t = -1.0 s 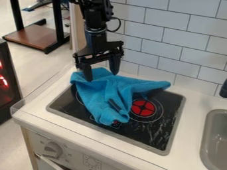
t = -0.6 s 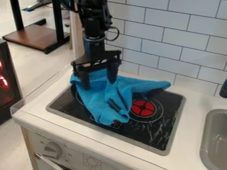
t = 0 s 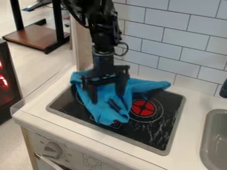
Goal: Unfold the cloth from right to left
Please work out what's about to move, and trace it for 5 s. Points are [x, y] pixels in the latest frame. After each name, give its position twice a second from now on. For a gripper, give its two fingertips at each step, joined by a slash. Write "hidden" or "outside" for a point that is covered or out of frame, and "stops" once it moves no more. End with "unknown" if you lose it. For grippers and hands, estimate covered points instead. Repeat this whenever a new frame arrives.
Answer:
blue cloth: [111, 92] [112, 92] [112, 92] [113, 92] [113, 93] [111, 93] [108, 94] [104, 94] [100, 95] [98, 96] [98, 96]
black robot gripper: [95, 104]/[120, 97] [104, 110]/[130, 105] [110, 108]/[128, 105] [116, 106]/[124, 105] [119, 104]/[123, 104] [94, 100]/[97, 99] [68, 95]/[72, 94] [55, 104]/[61, 102] [42, 113]/[50, 111] [35, 110]/[48, 108] [32, 101]/[53, 96]

